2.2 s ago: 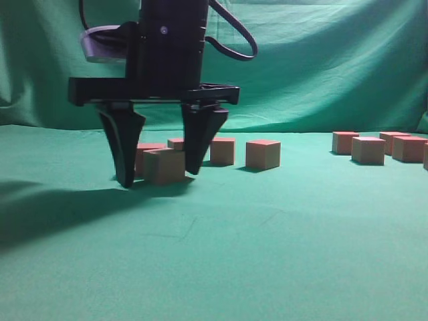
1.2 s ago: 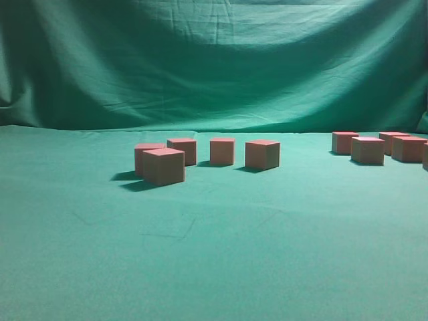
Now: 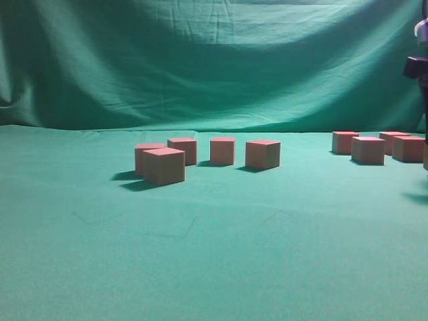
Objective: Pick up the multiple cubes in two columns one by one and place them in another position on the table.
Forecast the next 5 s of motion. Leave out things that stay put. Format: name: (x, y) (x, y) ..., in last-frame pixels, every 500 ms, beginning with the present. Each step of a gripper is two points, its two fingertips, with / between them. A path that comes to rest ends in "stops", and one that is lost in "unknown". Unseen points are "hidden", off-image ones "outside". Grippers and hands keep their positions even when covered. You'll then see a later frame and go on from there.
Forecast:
pink cube: (426, 156) (426, 155) (407, 123) (320, 88) (216, 138) (212, 151) (208, 164) (206, 171) stops
black two-finger gripper: (427, 142)/(427, 142) (416, 157)/(427, 156) (401, 121)/(413, 117) (302, 88)/(336, 76) (197, 139)/(231, 128) (185, 145)/(230, 134) (173, 152)/(228, 141) (171, 101)/(229, 96) outside (371, 76)/(427, 74) (342, 110)/(398, 108)

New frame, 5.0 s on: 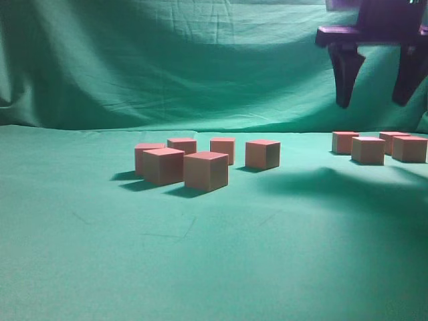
pink cube: (368, 150) (368, 149) (369, 122) (380, 31) (335, 50) (286, 113) (241, 172) (246, 181) stops
black two-finger gripper: (343, 107)/(399, 104) (334, 145)/(388, 143) (347, 121)/(383, 116) (361, 33)/(397, 24) (312, 49)/(351, 41) (262, 114)/(303, 106) (217, 174)/(258, 166) (222, 184)/(264, 175) (211, 192)/(296, 178) outside (386, 14)/(427, 10)

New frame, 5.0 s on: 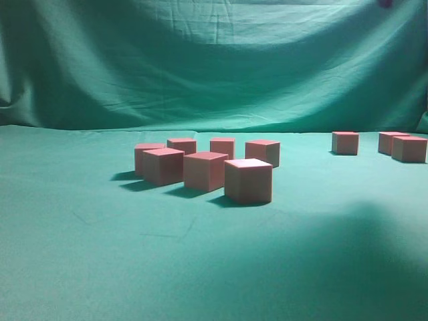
pink cube: (409, 149) (409, 149) (409, 149) (413, 146) hidden hidden (254, 82) (256, 105) (258, 133) (260, 160) (252, 166)
black two-finger gripper: (386, 7)/(427, 3) (386, 94)/(427, 92) (384, 149)/(427, 147) (402, 146)/(427, 142) outside outside (226, 74)/(292, 87) (232, 100)/(290, 107) (238, 131)/(287, 130) (245, 162)/(285, 153) (238, 169)/(275, 158)

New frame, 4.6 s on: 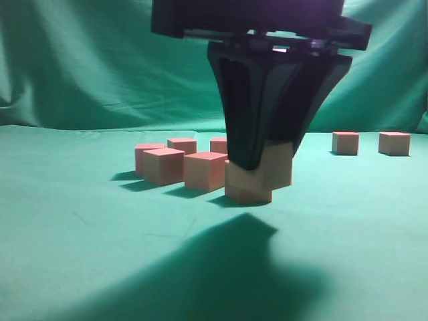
pink cube: (261, 166) (250, 166) (256, 195) (259, 197) stops
pink cube: (345, 143) (345, 143) (345, 143) (345, 143) (345, 143) (345, 143) (345, 143) (345, 143) (342, 143) (357, 44) hidden
black two-finger gripper: (246, 169)/(284, 158) (236, 169)/(273, 158) (240, 201)/(282, 182) (220, 188)/(296, 156) (233, 39)/(308, 27) (349, 22)/(419, 10) (344, 95)/(395, 92) (320, 128)/(363, 124) (328, 145)/(354, 141) (342, 49)/(371, 44) outside

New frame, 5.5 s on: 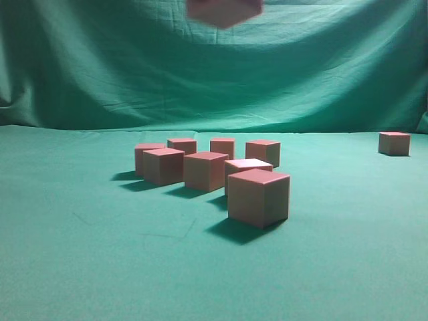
pink cube: (224, 4) (174, 145) (173, 168) (172, 190) (172, 207) stops
black two-finger gripper: outside (146, 163)/(195, 139) (146, 189)/(192, 162) (146, 215)/(188, 186) (125, 249)/(191, 178) (32, 21)/(144, 33) outside (362, 43)/(425, 37) (370, 117)/(425, 114) outside outside

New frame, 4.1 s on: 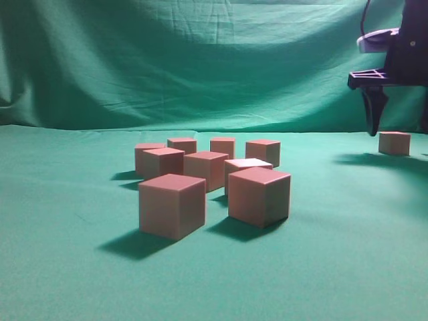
pink cube: (394, 143) hidden hidden hidden hidden (118, 166) (113, 172) (105, 182) (97, 193) stops
black two-finger gripper: (372, 135)/(425, 132) outside outside outside outside (94, 187)/(142, 177) (86, 192)/(140, 180) (72, 199)/(138, 186) (58, 207)/(136, 191) outside outside

